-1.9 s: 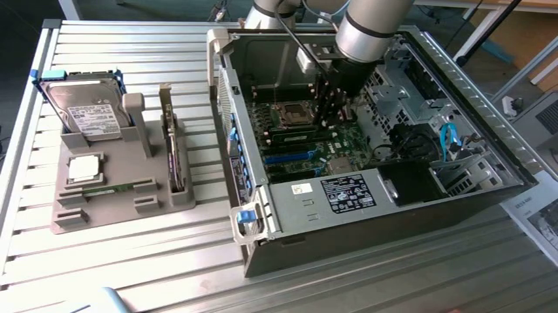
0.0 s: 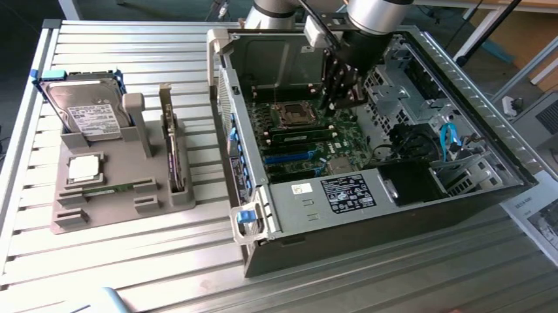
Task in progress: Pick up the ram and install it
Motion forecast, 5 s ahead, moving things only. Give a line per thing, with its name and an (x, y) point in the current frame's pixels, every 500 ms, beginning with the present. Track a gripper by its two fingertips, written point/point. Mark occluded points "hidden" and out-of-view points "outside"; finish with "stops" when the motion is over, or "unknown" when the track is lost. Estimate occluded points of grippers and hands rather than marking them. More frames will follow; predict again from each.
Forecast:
black robot gripper: (320, 106)/(328, 117) (322, 103)/(329, 114) (323, 101)/(331, 111) (325, 97)/(332, 108) (326, 94)/(334, 105) (328, 91)/(335, 102) (329, 89)/(337, 99) (330, 90)/(336, 98) (331, 92)/(335, 97) stops

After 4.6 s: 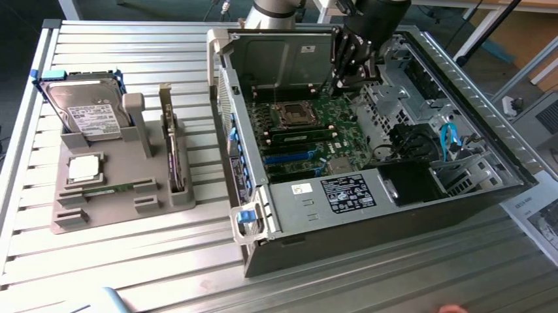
black robot gripper: (331, 93)/(334, 96) (335, 93)/(338, 96) (339, 92)/(341, 96) (343, 92)/(345, 96) (347, 92)/(350, 96) (347, 95)/(349, 98) (345, 98)/(348, 101) (344, 100)/(346, 104) (342, 102)/(345, 106) (341, 105)/(344, 108) (340, 107)/(343, 110)

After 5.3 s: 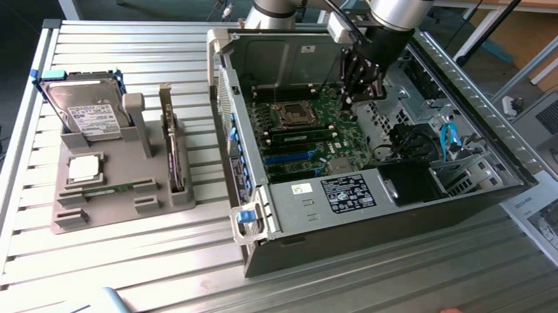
black robot gripper: (340, 108)/(343, 111) (339, 110)/(342, 113) (338, 112)/(341, 116) (337, 114)/(340, 118) (336, 117)/(339, 120) (335, 118)/(338, 122) (334, 120)/(336, 123) (333, 122)/(335, 125) (332, 123)/(335, 127) stops

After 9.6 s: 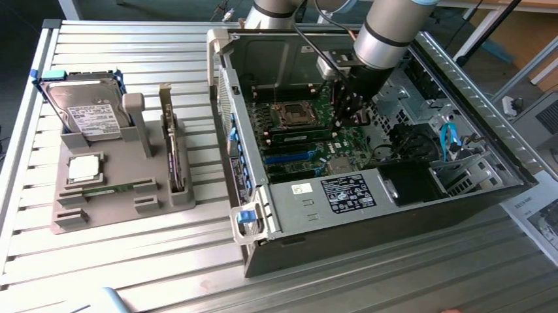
black robot gripper: (330, 130)/(333, 133) (330, 130)/(333, 133) (330, 130)/(333, 133) (330, 130)/(333, 134) (330, 130)/(333, 134) (330, 130)/(333, 133) (330, 128)/(333, 131) (330, 126)/(332, 130) (330, 125)/(332, 128) (325, 125)/(328, 128) (317, 125)/(319, 129)

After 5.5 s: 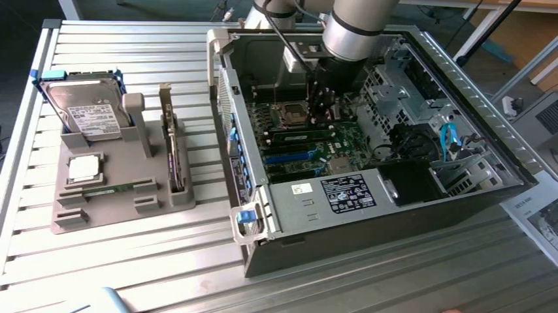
black robot gripper: (307, 126)/(310, 130) (292, 127)/(295, 130) (282, 127)/(284, 131) (278, 127)/(280, 131) (276, 128)/(278, 131) (281, 127)/(284, 131) (289, 127)/(291, 130) (296, 127)/(298, 130) stops

